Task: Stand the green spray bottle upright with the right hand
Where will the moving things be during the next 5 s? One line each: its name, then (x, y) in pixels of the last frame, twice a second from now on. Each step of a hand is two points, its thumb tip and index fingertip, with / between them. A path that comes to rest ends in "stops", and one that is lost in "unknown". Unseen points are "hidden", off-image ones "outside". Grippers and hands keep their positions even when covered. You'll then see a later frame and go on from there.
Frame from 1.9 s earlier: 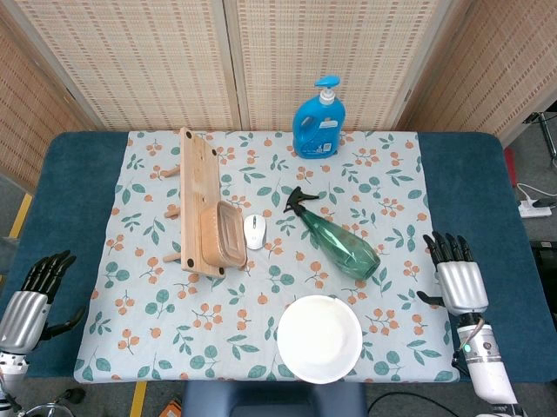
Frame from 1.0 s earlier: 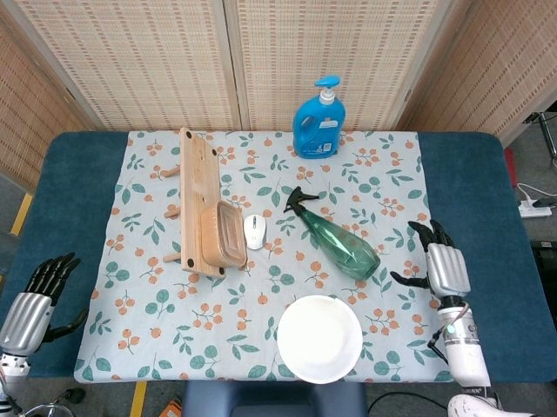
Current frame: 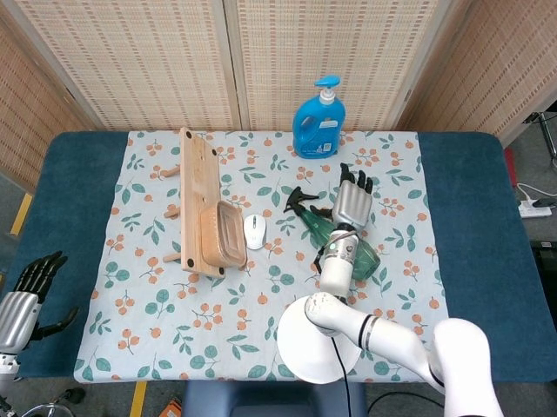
green spray bottle: (339, 242) (339, 242) (339, 242) (339, 243) (337, 247) (335, 250) (329, 242) (323, 230) (318, 222) (317, 219) (320, 211)
left hand: (77, 308)/(67, 257) (79, 308)/(70, 257) (80, 310)/(71, 258) (80, 309)/(71, 258) (74, 304)/(61, 254) (70, 302)/(54, 251) (71, 304)/(56, 252) (74, 305)/(60, 253) (76, 307)/(63, 255) stops
right hand: (311, 207)/(341, 163) (294, 221)/(324, 178) (295, 227)/(324, 186) (295, 229)/(323, 191) (296, 227)/(322, 193) (297, 225)/(321, 193) (294, 215)/(318, 181) (291, 204)/(313, 168) (295, 202)/(313, 163) (298, 203)/(313, 163) (308, 201)/(323, 162)

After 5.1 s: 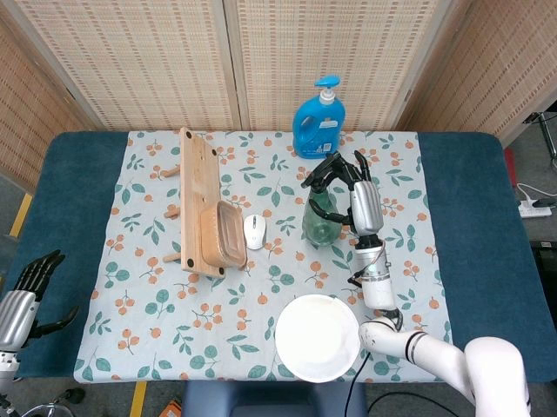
green spray bottle: (321, 209) (312, 213) (308, 215) (309, 219) (312, 223) (313, 223) (321, 223) (320, 221) stops
right hand: (310, 200)/(326, 162) (306, 204)/(320, 161) (303, 207)/(316, 162) (303, 212)/(318, 166) (297, 221)/(315, 168) (300, 225)/(324, 165) (314, 231)/(335, 171) (315, 230)/(335, 171) (310, 226)/(329, 168) stops

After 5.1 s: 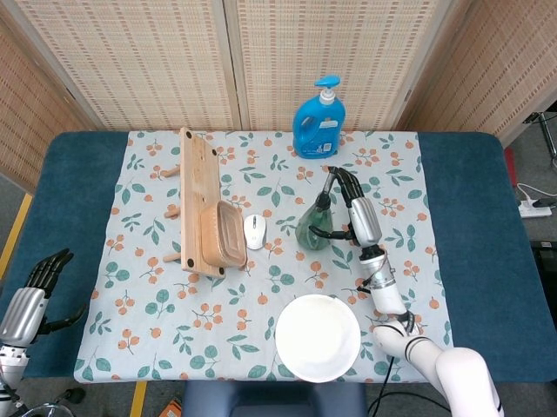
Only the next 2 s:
right hand: (309, 227)/(328, 168) (310, 226)/(330, 168) (310, 224)/(331, 166) (314, 224)/(335, 166) (329, 234)/(347, 177)

